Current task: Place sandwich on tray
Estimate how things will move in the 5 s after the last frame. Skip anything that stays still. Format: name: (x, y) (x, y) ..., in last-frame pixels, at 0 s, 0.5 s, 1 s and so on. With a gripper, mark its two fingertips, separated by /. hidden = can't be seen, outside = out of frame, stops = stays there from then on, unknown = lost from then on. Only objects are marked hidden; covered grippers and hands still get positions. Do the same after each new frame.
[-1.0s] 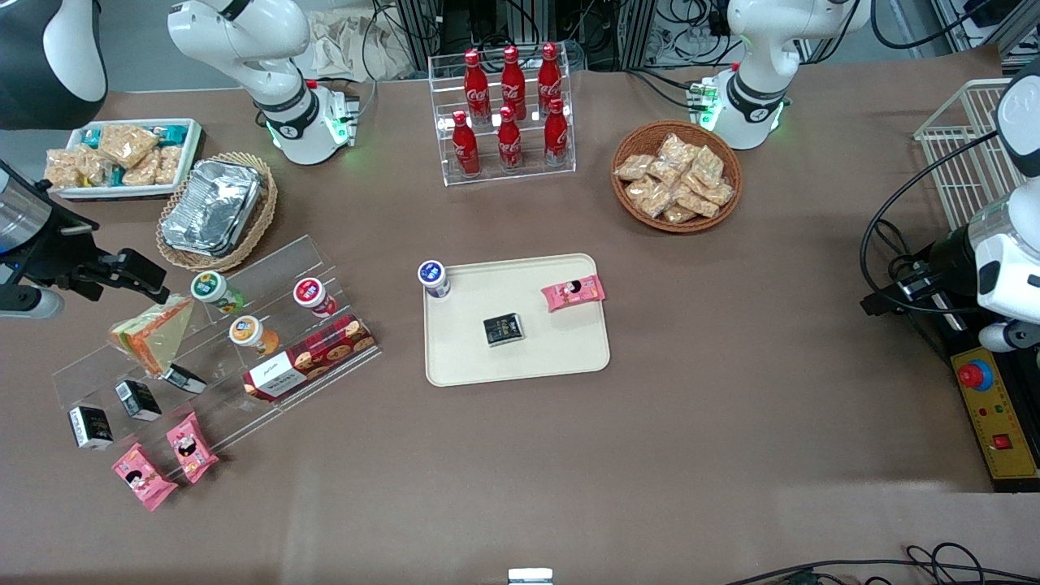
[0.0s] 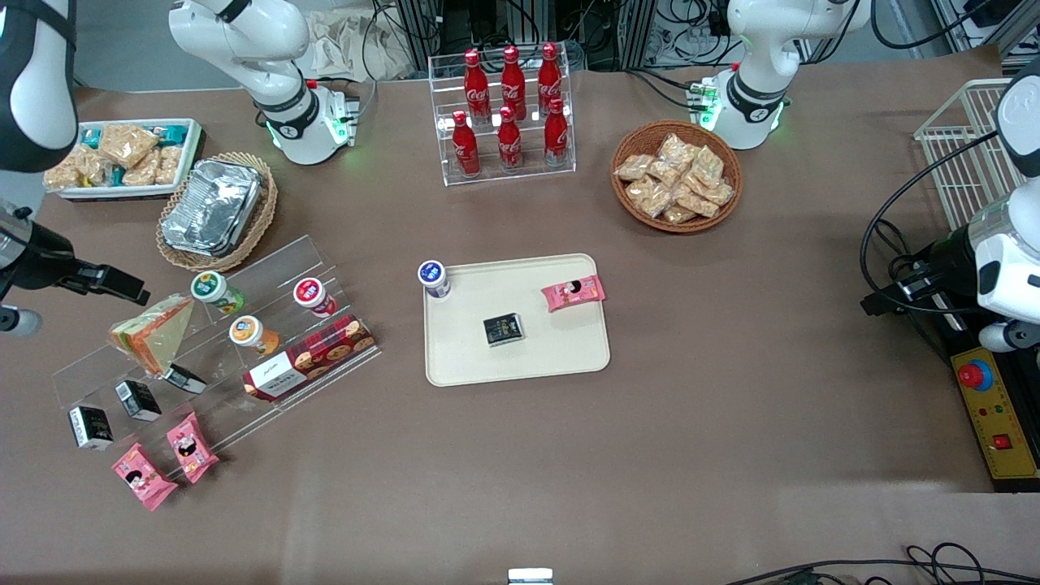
wrapped triangular sandwich: (153, 333) (154, 333) (156, 333) (158, 333) (158, 333) (153, 336) (158, 314) (221, 288) (370, 279) (452, 303) (479, 335)
left gripper: (148, 301)/(145, 292) (147, 319)/(144, 311) (150, 332)/(147, 324) (159, 341)/(156, 333) (177, 343)/(174, 333) (159, 347)/(157, 333) (154, 324)/(153, 311) (210, 307)/(211, 295) (352, 312)/(352, 296) (434, 331)/(427, 311) (458, 356)/(452, 333)

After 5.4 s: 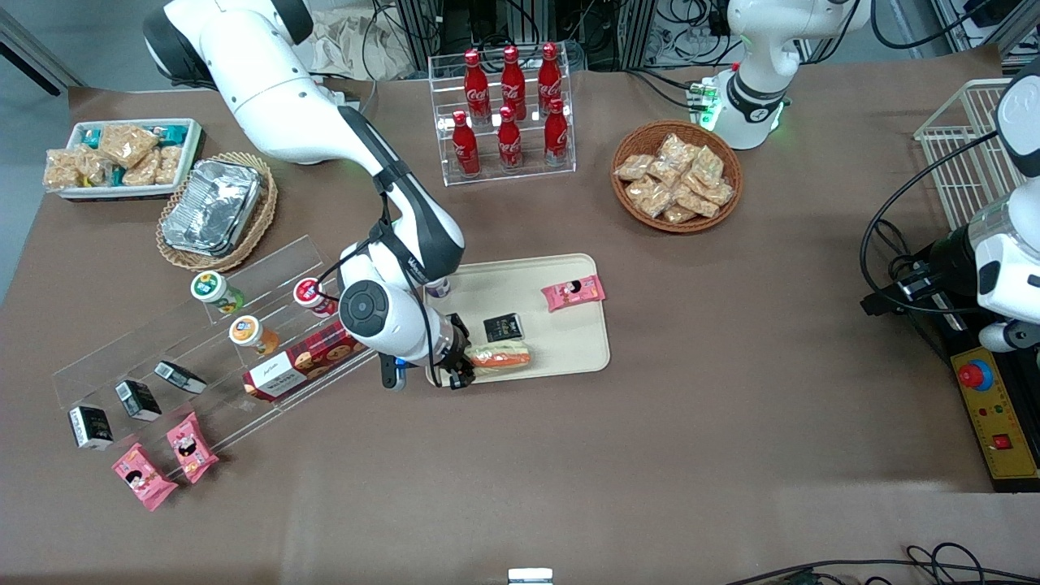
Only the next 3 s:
left gripper: (474, 374)/(470, 348) (484, 375)/(480, 349) (494, 373)/(491, 347) (493, 376)/(488, 347) (475, 378)/(470, 345) (464, 325)/(466, 307) (403, 271)/(408, 254)

